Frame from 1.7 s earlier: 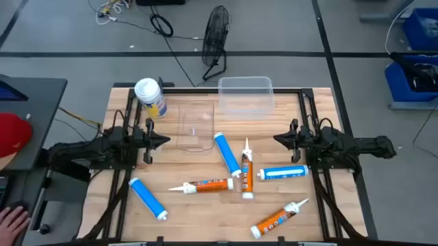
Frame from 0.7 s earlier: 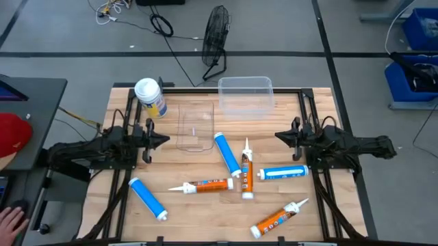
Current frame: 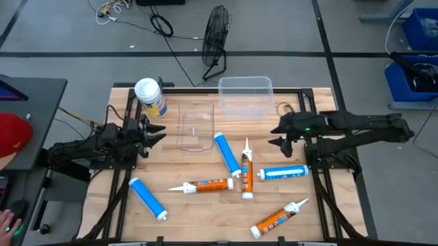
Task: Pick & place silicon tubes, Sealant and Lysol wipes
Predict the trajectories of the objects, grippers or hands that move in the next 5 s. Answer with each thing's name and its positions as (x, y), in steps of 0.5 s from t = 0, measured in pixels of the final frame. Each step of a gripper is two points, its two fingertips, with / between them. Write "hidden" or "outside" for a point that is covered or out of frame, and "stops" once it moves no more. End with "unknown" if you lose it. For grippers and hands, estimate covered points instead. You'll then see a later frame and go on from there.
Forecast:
blue silicone tube: (283, 172) (283, 172) (283, 172) (283, 172) (283, 172) (283, 171) (283, 168) (283, 165) (281, 164) (275, 163) (272, 161)
robot's right gripper: (268, 143)/(271, 133) (282, 166)/(284, 156) (271, 179)/(271, 167) (273, 181)/(272, 168) (272, 180)/(271, 171) (281, 179)/(281, 163) (293, 177)/(295, 161) (296, 176)/(299, 163) (292, 179)/(295, 171) (288, 174)/(291, 165) (284, 174)/(287, 165)

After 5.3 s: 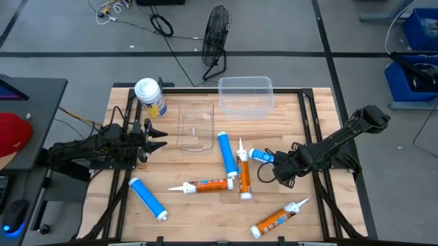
blue silicone tube: (272, 159) (273, 153) (271, 152) (269, 150) (264, 145) (259, 139) (259, 140) (260, 149) (255, 158) (250, 169) (249, 171)
orange sealant tube with white nozzle: (243, 170) (246, 170) (246, 170) (246, 170) (246, 170) (246, 170) (246, 170) (246, 170) (246, 170) (246, 170) (262, 169)
robot's right gripper: (286, 170)/(289, 161) (281, 163)/(285, 155) (278, 162)/(282, 154) (274, 157)/(278, 149) (267, 152)/(272, 143) (263, 148)/(269, 139) (261, 148)/(267, 138) (261, 155)/(266, 145) (255, 164)/(259, 154) (253, 173)/(256, 163) (255, 173)/(258, 165)

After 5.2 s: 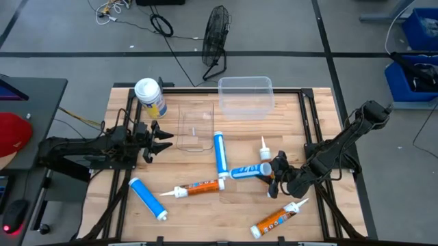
blue silicone tube: (249, 172) (248, 181) (246, 189) (245, 190) (246, 191) (249, 190) (246, 188) (232, 172) (205, 156) (189, 146) (182, 139)
blue silicone tube: (221, 155) (221, 155) (221, 155) (221, 155) (221, 155) (221, 155) (219, 155) (219, 155) (222, 155) (227, 155) (231, 155)
orange sealant tube with white nozzle: (268, 168) (276, 165) (281, 162) (273, 159) (265, 156) (259, 154) (256, 151) (259, 151) (263, 152) (266, 153) (267, 154)
robot's left gripper: (174, 136)/(173, 144) (175, 137)/(174, 144) (175, 137)/(174, 144) (175, 137)/(174, 144) (175, 137)/(174, 145) (175, 137)/(174, 145) (175, 137)/(174, 145) (174, 137)/(172, 145) (170, 134)/(165, 149) (163, 129)/(158, 147) (165, 122)/(161, 141)
robot's right gripper: (256, 176)/(259, 167) (255, 179)/(260, 166) (247, 191)/(253, 180) (242, 203)/(252, 192) (241, 205)/(253, 196) (250, 202)/(256, 196) (252, 198)/(258, 191) (239, 182)/(245, 174) (205, 163)/(210, 153) (188, 152)/(192, 142) (179, 145)/(183, 135)

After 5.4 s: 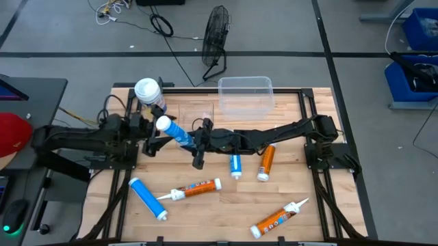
blue silicone tube: (177, 133) (178, 133) (177, 133) (180, 134) (180, 120) (183, 110) (189, 106) (190, 107) (188, 109) stops
robot's left gripper: (179, 119)/(175, 138) (183, 121)/(180, 138) (181, 123)/(178, 135) (182, 122)/(181, 134) (183, 110)/(185, 121) (187, 97)/(191, 106) (193, 92)/(199, 100) (193, 93)/(199, 99) (190, 95)/(196, 101) (193, 96)/(199, 103) (193, 97)/(200, 104)
robot's right gripper: (181, 146)/(184, 136) (182, 143)/(186, 133) (182, 144)/(185, 134) (184, 146)/(190, 130) (213, 136)/(221, 124) (228, 142)/(229, 142) (226, 143)/(226, 143) stops

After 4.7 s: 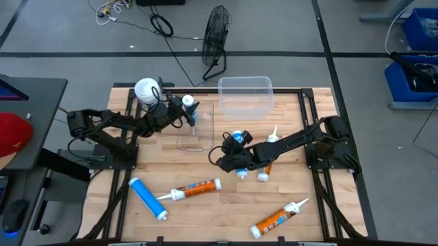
blue silicone tube: (240, 154) (240, 154) (240, 154) (240, 154) (240, 154) (240, 154) (240, 155) (241, 155) (240, 155) (235, 157) (230, 158)
orange sealant tube with white nozzle: (268, 154) (268, 154) (268, 154) (268, 154) (268, 154) (268, 154) (268, 154) (268, 154) (269, 154) (274, 154) (278, 154)
robot's left gripper: (193, 96)/(199, 103) (193, 97)/(200, 104) (192, 96)/(201, 106) (188, 92)/(198, 103) (181, 95)/(191, 109) (178, 106)/(186, 122) (179, 114)/(186, 130) (179, 113)/(186, 130) (179, 114)/(186, 130) (183, 125)/(187, 144) (187, 140)/(189, 157)
robot's right gripper: (224, 143)/(224, 143) (224, 143)/(224, 143) (224, 143)/(224, 143) (224, 143)/(224, 143) (228, 145)/(230, 143) (230, 150)/(242, 142) (233, 152)/(246, 147) (232, 157)/(244, 153) (237, 161)/(244, 157) (240, 165)/(246, 160) (226, 163)/(231, 158)

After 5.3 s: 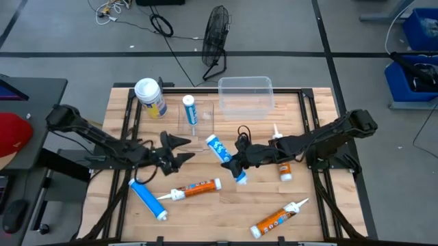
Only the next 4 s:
blue silicone tube: (227, 159) (222, 157) (221, 159) (220, 159) (220, 159) (220, 154) (218, 152) (218, 142) (220, 139)
orange sealant tube with white nozzle: (281, 154) (289, 153) (298, 152) stops
robot's left gripper: (192, 142)/(196, 154) (206, 146)/(207, 153) (219, 148)/(217, 151) (223, 146)/(220, 149) (222, 146)/(220, 149) (218, 141)/(218, 146) (215, 139)/(217, 146) (219, 136)/(223, 146) (221, 136)/(225, 146)
robot's right gripper: (221, 164)/(226, 160) (217, 162)/(221, 159) (216, 163)/(219, 161) (215, 163)/(219, 160) (215, 163)/(219, 161) (215, 161)/(220, 154) (242, 144)/(248, 135) (239, 150)/(245, 139) (227, 147)/(232, 132)

